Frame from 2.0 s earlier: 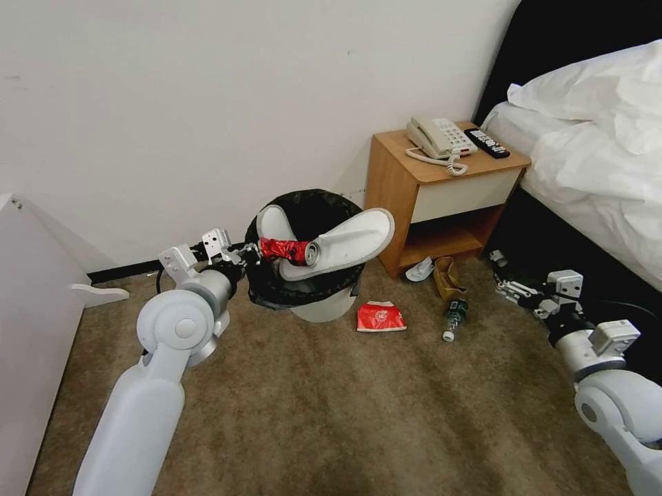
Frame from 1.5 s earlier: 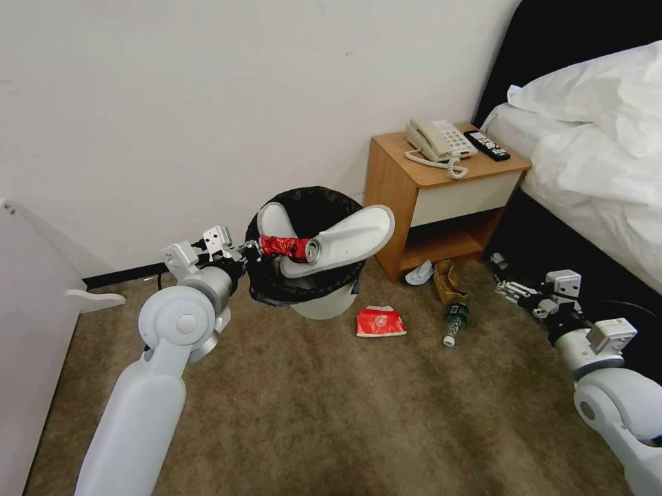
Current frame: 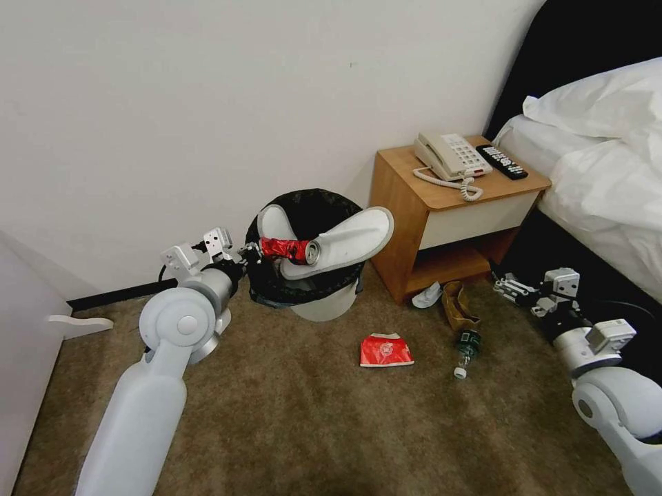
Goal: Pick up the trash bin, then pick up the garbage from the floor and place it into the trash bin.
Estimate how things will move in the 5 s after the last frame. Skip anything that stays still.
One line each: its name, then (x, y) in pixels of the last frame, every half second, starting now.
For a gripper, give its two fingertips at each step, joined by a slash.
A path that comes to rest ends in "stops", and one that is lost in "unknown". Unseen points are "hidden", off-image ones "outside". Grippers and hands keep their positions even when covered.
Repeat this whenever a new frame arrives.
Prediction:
plastic bottle with green label: (468, 349) (468, 351) (470, 358) (472, 364) (475, 373) (477, 378) (477, 381) (482, 393) (485, 399) stops
robot's right gripper: (543, 252)/(493, 260) (541, 253)/(492, 261) (540, 252)/(491, 260) (537, 255)/(489, 263) (537, 255)/(489, 263) (550, 260)/(499, 269) (548, 265)/(498, 275) (548, 263)/(498, 274) (547, 264)/(497, 274) stops

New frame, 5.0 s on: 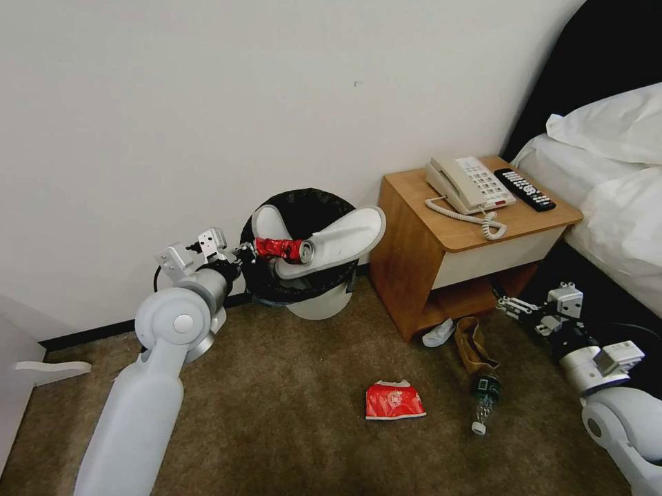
trash bin with black liner: (302, 253) (300, 252) (296, 251) (294, 252) (293, 254) (292, 254) (292, 255) (290, 256) (292, 258) stops
plastic bottle with green label: (485, 399) (485, 399) (485, 399) (485, 399) (485, 399) (485, 399) (485, 399) (485, 399) (487, 399) (494, 401) (508, 381)
crushed red can: (284, 250) (282, 248) (278, 247) (276, 248) (274, 251) (274, 252) (274, 253) (272, 254) stops
white slipper: (333, 243) (331, 241) (327, 240) (325, 241) (324, 243) (323, 245) (323, 246) (321, 247) stops
white slipper: (275, 238) (273, 237) (269, 236) (267, 237) (266, 239) (266, 240) (266, 241) (264, 242) (265, 244) stops
robot's left gripper: (254, 242)/(255, 241) (252, 241)/(254, 240) (248, 240)/(249, 239) (247, 241)/(248, 240) (243, 244)/(245, 243) stops
robot's right gripper: (543, 266)/(494, 277) (543, 264)/(494, 275) (541, 282)/(494, 289) (535, 330)/(492, 334) (542, 363)/(498, 362) (534, 380)/(492, 380) (511, 383)/(474, 383) (504, 385)/(469, 383) (507, 386)/(477, 384) (498, 384)/(487, 383) (511, 373)/(502, 373)

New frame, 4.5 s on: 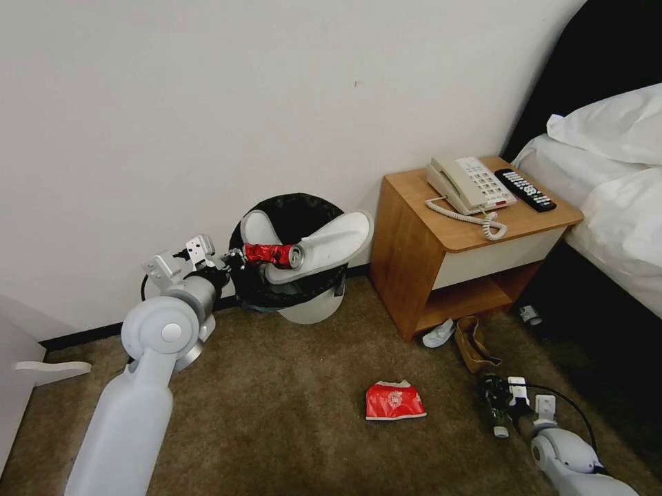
trash bin with black liner: (292, 258) (290, 262) (289, 266) (288, 271) (292, 279) (296, 287) (301, 295) (308, 300) (309, 291) (311, 285) (314, 283)
plastic bottle with green label: (494, 401) (508, 381) (523, 362) (530, 340) (514, 307) (497, 275) (484, 243) (481, 222) (479, 245) (473, 265) (462, 279)
crushed red can: (273, 255) (272, 259) (272, 262) (272, 266) (275, 273) (279, 280) (283, 288) (292, 292) (291, 282) (292, 276) (296, 275)
white slipper: (322, 248) (321, 251) (320, 255) (320, 259) (324, 267) (327, 275) (332, 283) (340, 287) (340, 278) (342, 273) (346, 272)
white slipper: (265, 244) (264, 248) (263, 251) (262, 256) (266, 263) (270, 271) (275, 278) (282, 282) (282, 272) (283, 266) (288, 266)
robot's left gripper: (243, 248)/(245, 247) (240, 247)/(242, 246) (240, 252)/(241, 251) (241, 259)/(243, 258) (245, 268)/(247, 267) (248, 272)/(250, 272) (253, 279)/(255, 278) (260, 281)/(262, 280) (258, 269)/(260, 269) (261, 267)/(263, 266) (266, 265)/(267, 265)
robot's right gripper: (498, 384)/(487, 383) (511, 373)/(502, 373) (535, 348)/(526, 350) (528, 322)/(519, 325) (515, 274)/(505, 279) (489, 259)/(478, 266) (484, 213)/(474, 221) (480, 206)/(469, 214) (472, 233)/(463, 241) (466, 242)/(458, 250) (454, 259)/(447, 267)

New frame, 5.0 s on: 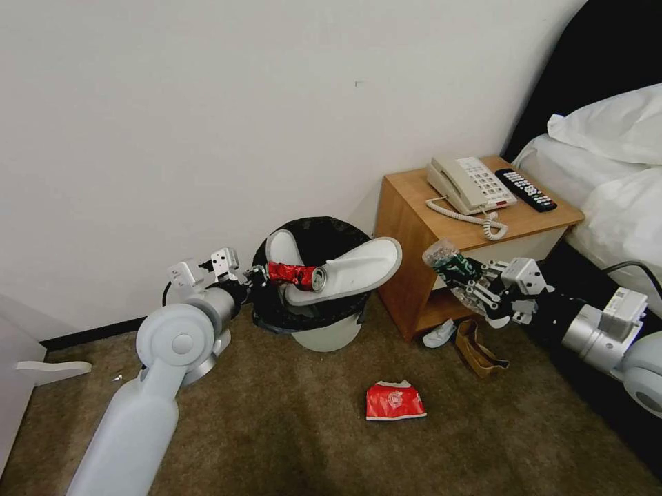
trash bin with black liner: (314, 283) (322, 286) (330, 289) (337, 291) (346, 300) (351, 303) (352, 307) (349, 308) (349, 308) (357, 312) (368, 320)
plastic bottle with green label: (462, 279) (458, 282) (454, 285) (450, 287) (450, 279) (452, 275) (452, 272) (453, 265) (454, 259) (444, 263) (440, 267)
crushed red can: (296, 275) (303, 277) (310, 280) (318, 282) (327, 287) (333, 290) (335, 293) (334, 314) (333, 313) (342, 319) (353, 327)
white slipper: (346, 272) (353, 273) (360, 275) (366, 277) (371, 279) (375, 278) (375, 280) (387, 291) (385, 290) (395, 299) (409, 310)
white slipper: (288, 266) (295, 269) (303, 272) (311, 275) (323, 285) (329, 290) (331, 293) (327, 290) (326, 290) (335, 294) (346, 301)
robot's left gripper: (266, 265)/(267, 265) (273, 265)/(275, 265) (281, 267)/(282, 266) (288, 271)/(290, 270) (296, 276)/(298, 276) (303, 279)/(305, 279) (305, 283)/(306, 283) (303, 284)/(304, 284) (302, 284)/(304, 284) (308, 286)/(310, 286) (327, 293)/(329, 293)
robot's right gripper: (454, 259)/(447, 267) (444, 271)/(437, 280) (439, 276)/(433, 285) (438, 270)/(432, 279) (438, 262)/(432, 271) (443, 256)/(436, 266) (443, 254)/(436, 263) (444, 245)/(437, 254) (444, 239)/(437, 249) (434, 236)/(428, 246) (430, 251)/(425, 263)

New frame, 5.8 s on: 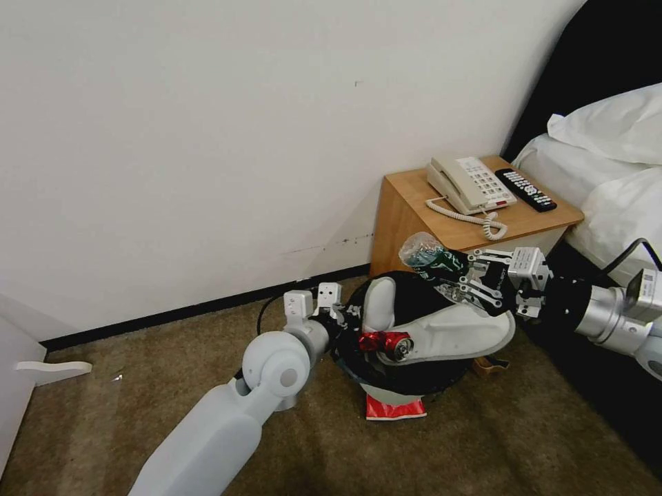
trash bin with black liner: (402, 337) (424, 341) (430, 343) (429, 341) (428, 340) (419, 336) (405, 330) (386, 321) (373, 314) (366, 309) (361, 303)
plastic bottle with green label: (444, 270) (444, 273) (449, 275) (438, 280) (430, 302) (423, 309) (410, 301) (392, 291) (379, 284) (373, 278) (368, 274)
crushed red can: (386, 343) (405, 348) (411, 349) (410, 349) (409, 348) (402, 344) (390, 338) (371, 331) (359, 325) (353, 319) (349, 314)
white slipper: (449, 334) (472, 342) (481, 344) (480, 342) (478, 340) (468, 334) (452, 323) (431, 314) (418, 305) (412, 299) (407, 292)
white slipper: (380, 315) (399, 319) (405, 320) (404, 319) (403, 319) (394, 316) (381, 310) (363, 304) (351, 297) (345, 292) (342, 287)
robot's left gripper: (359, 304)/(361, 304) (380, 306)/(382, 306) (384, 308)/(386, 308) (382, 307)/(384, 307) (382, 306)/(384, 306) (381, 305)/(383, 305) (363, 297)/(365, 297) (340, 292)/(342, 292) (327, 286)/(329, 286) (322, 281)/(323, 281) (316, 275)/(318, 275)
robot's right gripper: (434, 254)/(429, 264) (435, 257)/(430, 267) (440, 259)/(435, 269) (447, 250)/(435, 270) (459, 237)/(432, 284) (462, 233)/(434, 281) (476, 205)/(442, 254) (498, 187)/(459, 232) (510, 209)/(472, 248) (514, 230)/(477, 266) (516, 246)/(479, 281)

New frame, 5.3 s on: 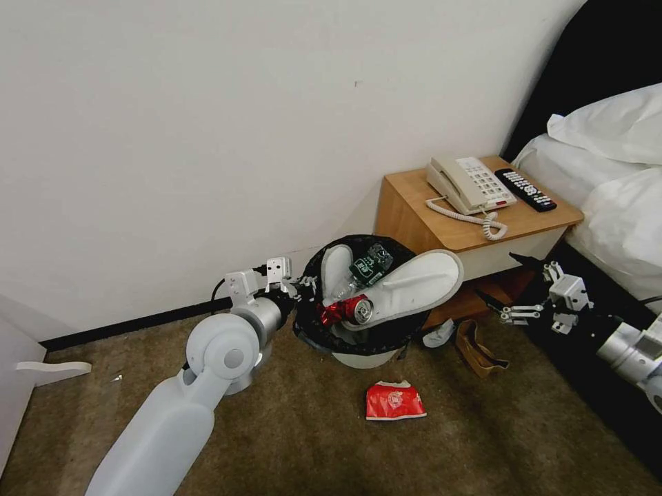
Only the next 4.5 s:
robot's right gripper: (516, 254)/(480, 289) (518, 276)/(483, 309) (515, 317)/(483, 345) (513, 337)/(482, 360) (497, 347)/(466, 366) (508, 357)/(477, 373) (519, 360)/(487, 373) (528, 357)/(494, 366) (529, 359)/(494, 367) (515, 357)/(481, 365)

